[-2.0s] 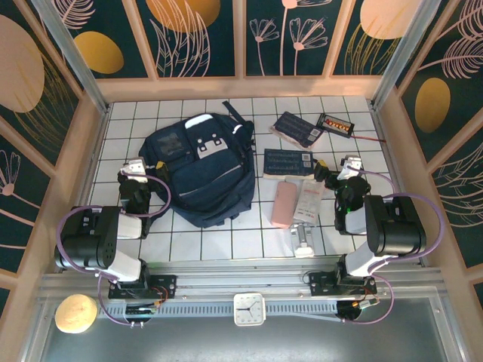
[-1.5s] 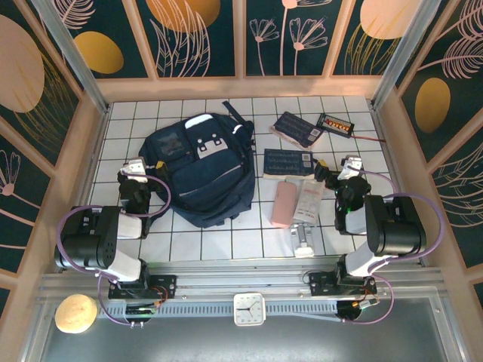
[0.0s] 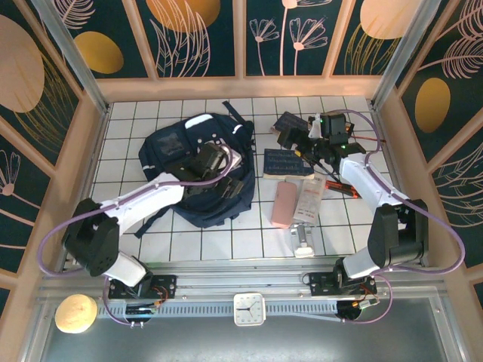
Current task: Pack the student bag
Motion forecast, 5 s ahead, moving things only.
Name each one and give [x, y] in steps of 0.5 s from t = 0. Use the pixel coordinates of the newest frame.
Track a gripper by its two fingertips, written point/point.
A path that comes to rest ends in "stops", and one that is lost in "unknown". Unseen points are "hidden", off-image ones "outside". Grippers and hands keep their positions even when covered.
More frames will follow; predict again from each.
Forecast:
navy blue backpack: [200, 167] [200, 167] [198, 168] [198, 180] stops
robot's left gripper: [220, 172]/[236, 184] [232, 182]/[243, 192] [235, 189]/[235, 189] [219, 193]/[219, 193] [214, 194]/[214, 194] [212, 193]/[212, 193] [212, 193]/[212, 193] [211, 189]/[211, 189] stops
robot's right gripper: [279, 141]/[295, 151] [279, 141]/[295, 152] [278, 148]/[294, 152] [262, 174]/[268, 161] [250, 188]/[253, 176] [246, 182]/[250, 170] [247, 176]/[249, 170] [246, 177]/[249, 170] [245, 174]/[248, 167] stops

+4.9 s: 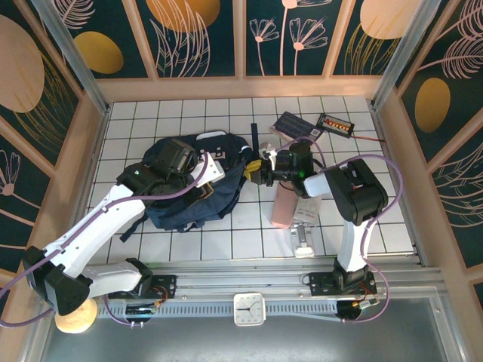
navy blue backpack: [195, 179] [195, 179] [195, 179] [196, 179] [200, 179] [207, 178] [214, 177] [214, 175] [214, 172] [214, 171] [215, 167]
robot's left gripper: [209, 188]/[209, 188] [208, 185]/[208, 185] [208, 186]/[208, 186] [210, 188]/[210, 188] [220, 192]/[220, 192] [227, 183]/[238, 196] [211, 197]/[225, 214] [229, 210]/[231, 212] [238, 204]/[238, 204] [232, 195]/[245, 205] [220, 203]/[229, 215]
robot's right gripper: [245, 173]/[246, 169] [242, 178]/[244, 172] [243, 172]/[243, 172] [244, 171]/[244, 171] [253, 187]/[253, 187] [251, 193]/[251, 193] [267, 184]/[267, 184] [266, 179]/[266, 179] [264, 190]/[265, 190] [252, 201]/[252, 201] [263, 189]/[263, 189]

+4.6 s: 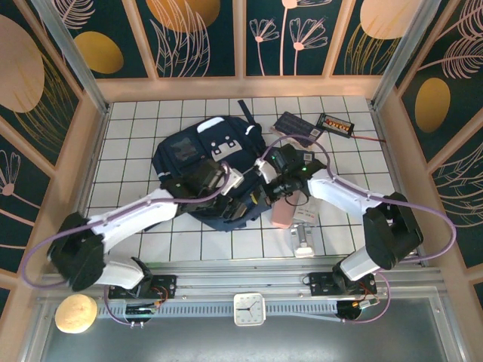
navy blue backpack: [214, 171] [215, 166] [217, 164] [218, 164] [218, 164] [220, 163] stops
dark blue book with cream pages: [290, 164] [293, 160] [295, 157] [295, 157] [296, 156] [297, 156] stops
robot's left gripper: [225, 193]/[242, 207] [222, 209]/[227, 216] [237, 209]/[237, 209] [226, 189]/[241, 196] [177, 206]/[189, 194] [190, 198]/[192, 193] [198, 191]/[198, 191] [196, 188]/[196, 188] [195, 193]/[196, 191] [185, 190]/[194, 185] [233, 169]/[246, 174]
robot's right gripper: [254, 199]/[254, 199] [264, 189]/[264, 189] [255, 199]/[255, 199] [254, 204]/[254, 204] [256, 204]/[256, 204] [255, 207]/[255, 207] [244, 215]/[244, 215] [218, 218]/[219, 218] [195, 202]/[213, 205] [245, 173]/[264, 180] [267, 171]/[284, 179]

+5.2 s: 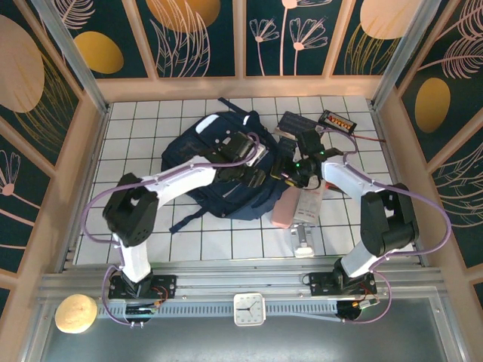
navy blue backpack: [223, 164] [223, 164] [223, 164] [226, 164] [217, 166] [218, 170] [217, 170] [217, 166] [217, 162] [215, 158] [204, 154]
robot's left gripper: [246, 169]/[259, 177] [249, 172]/[262, 181] [255, 177]/[255, 177] [236, 146]/[236, 146] [227, 147]/[227, 147] [229, 152]/[229, 152] [210, 150]/[233, 158] [219, 155]/[241, 159] [216, 148]/[216, 148] [195, 136]/[195, 136] [158, 123]/[158, 123]
robot's right gripper: [274, 175]/[285, 181] [279, 181]/[280, 181] [279, 181]/[279, 181] [269, 159]/[283, 167] [266, 143]/[282, 153] [252, 145]/[265, 156] [239, 134]/[240, 134] [234, 125]/[234, 125] [261, 136]/[266, 142] [238, 190]/[240, 191] [236, 185]/[238, 186]

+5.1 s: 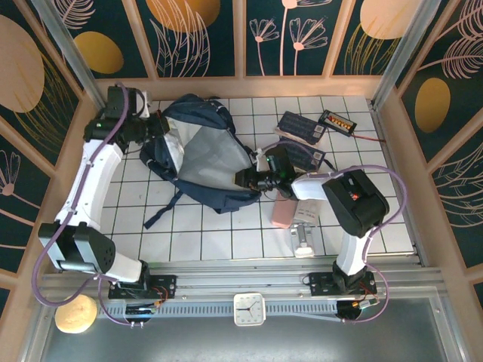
navy blue backpack: [202, 153] [204, 157] [208, 154] [210, 153] [212, 152] [213, 151] stops
dark blue book with cream pages: [300, 155] [297, 156] [297, 156] [294, 155] [292, 154] [294, 135] [271, 132] [232, 144] [231, 155] stops
robot's left gripper: [164, 126]/[164, 126] [187, 137]/[187, 137] [199, 137]/[199, 137] [205, 140]/[205, 140] [208, 142]/[208, 142] [208, 141]/[208, 141] [211, 131]/[211, 131] [213, 134]/[214, 134] [215, 137]/[215, 137] [216, 139]/[216, 139] [217, 144]/[217, 144]
robot's right gripper: [233, 180]/[238, 182] [285, 108]/[297, 119] [320, 158]/[330, 171] [311, 160]/[319, 168] [313, 161]/[313, 161] [322, 130]/[322, 130] [287, 138]/[287, 138] [253, 145]/[253, 145] [248, 139]/[257, 149] [301, 147]/[311, 156] [318, 139]/[327, 148]

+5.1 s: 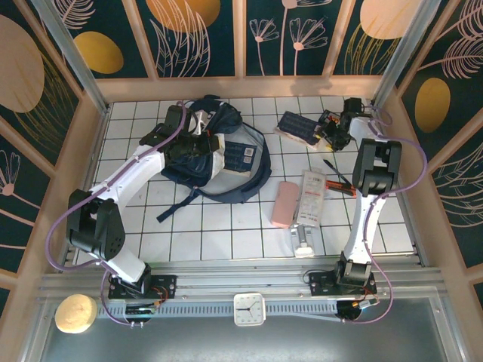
dark book with pinkish pages: [300, 129] [295, 127] [302, 135] [312, 145] [317, 158] [317, 158] [317, 158] [307, 156] [297, 154] [294, 147] [297, 140]
robot's left gripper: [217, 144]/[217, 144] [217, 145]/[218, 145] [217, 145]/[217, 145] [217, 145]/[217, 145] [218, 145]/[219, 145] [220, 147]/[220, 147] [220, 148]/[221, 148] [221, 150]/[222, 150] [220, 154]/[220, 154] [219, 152]/[219, 152] [216, 146]/[216, 146]
robot's right gripper: [318, 137]/[326, 146] [318, 137]/[319, 137] [313, 145]/[313, 145] [326, 126]/[326, 127] [311, 120]/[315, 126] [337, 157]/[349, 167] [334, 155]/[345, 165] [331, 158]/[339, 163] [321, 157]/[321, 157] [313, 140]/[313, 140] [321, 130]/[321, 130]

